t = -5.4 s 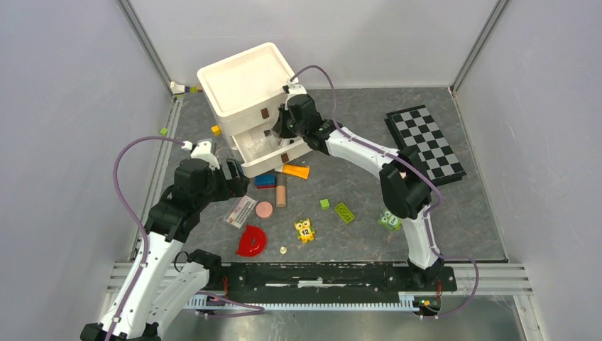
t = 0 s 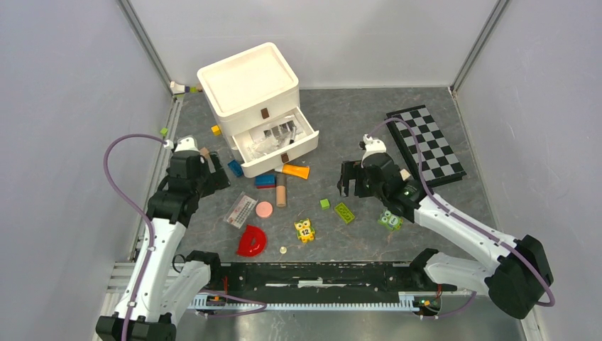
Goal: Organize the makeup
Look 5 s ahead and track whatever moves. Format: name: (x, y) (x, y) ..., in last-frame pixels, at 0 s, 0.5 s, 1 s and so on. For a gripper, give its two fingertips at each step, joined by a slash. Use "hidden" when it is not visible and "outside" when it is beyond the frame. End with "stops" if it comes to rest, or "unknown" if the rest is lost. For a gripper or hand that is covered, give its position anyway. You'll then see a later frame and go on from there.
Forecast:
robot's left gripper: (197, 186)/(225, 176) (200, 184)/(227, 175) (201, 184)/(228, 175) (202, 184)/(229, 175) (203, 184)/(229, 175) (203, 184)/(229, 175) (203, 184)/(229, 175) (203, 184)/(229, 175) (203, 184)/(230, 175) (211, 186)/(235, 175) (212, 187)/(235, 173)
robot's right gripper: (339, 184)/(363, 181) (322, 179)/(335, 179) (296, 166)/(306, 167) (294, 162)/(303, 165) (293, 163)/(300, 168) (294, 160)/(299, 167) (291, 158)/(296, 165) (283, 146)/(287, 152) (288, 149)/(294, 153) (305, 157)/(316, 160) (308, 154)/(325, 156)

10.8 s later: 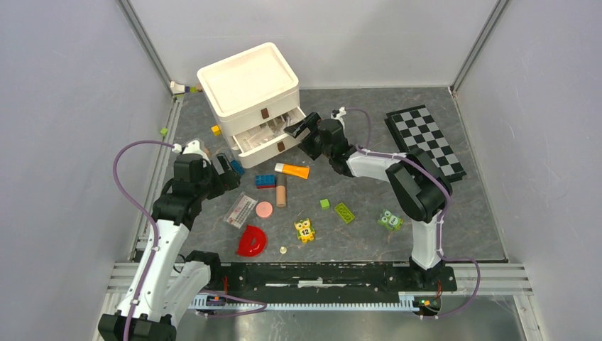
white drawer organizer: (253, 104) (255, 105) (258, 106) (260, 107) (263, 109) (265, 110) (268, 111) (270, 112) (273, 113) (275, 115) (278, 116)
robot's right gripper: (286, 130)/(299, 144) (287, 128)/(296, 143) (292, 131)/(300, 144) (300, 140)/(308, 153) (299, 143)/(307, 156) (298, 149)/(306, 163) (296, 149)/(302, 163) (295, 148)/(298, 163) (290, 149)/(292, 163) (305, 146)/(307, 161) (322, 139)/(326, 153)

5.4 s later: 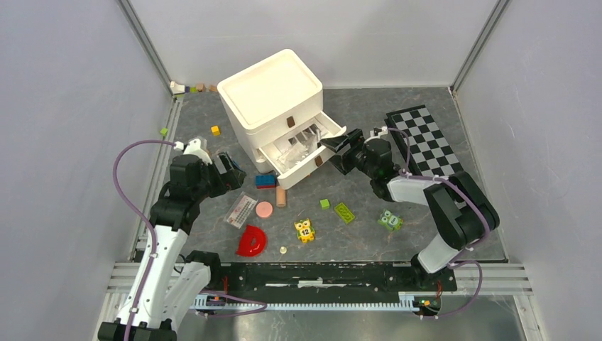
white drawer organizer: (279, 117) (282, 117) (285, 117) (288, 117) (290, 117) (293, 117) (296, 117) (298, 117) (301, 117) (304, 117) (306, 117)
robot's left gripper: (221, 181)/(245, 174) (221, 181)/(245, 174) (223, 172)/(246, 164) (236, 151)/(260, 147) (250, 131)/(276, 132) (252, 122)/(278, 124) (253, 122)/(278, 125) (253, 123)/(278, 126) (253, 123)/(278, 127) (256, 124)/(281, 128) (260, 126)/(285, 131)
robot's right gripper: (322, 141)/(328, 156) (329, 153)/(334, 167) (332, 155)/(342, 168) (346, 154)/(365, 159) (356, 152)/(378, 155) (350, 132)/(373, 133) (336, 119)/(351, 116) (324, 134)/(335, 129) (330, 133)/(333, 131) (335, 137)/(336, 137) (342, 143)/(343, 142)

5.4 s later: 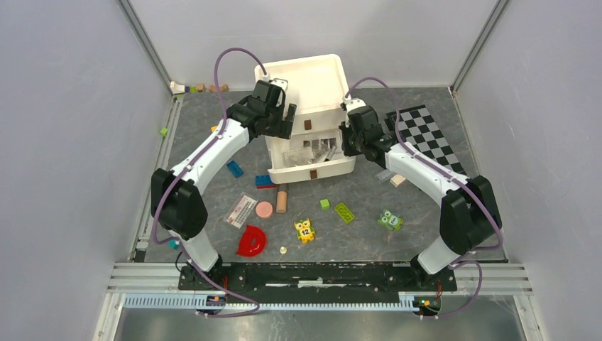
robot's right gripper: (342, 147)/(343, 147) (340, 148)/(341, 148) (342, 149)/(343, 149) (344, 150)/(345, 150) (333, 145)/(351, 137) (315, 158)/(325, 140) (306, 178)/(307, 167) (308, 177)/(308, 172) (309, 176)/(309, 170) (310, 167)/(310, 161) (311, 152)/(311, 143)

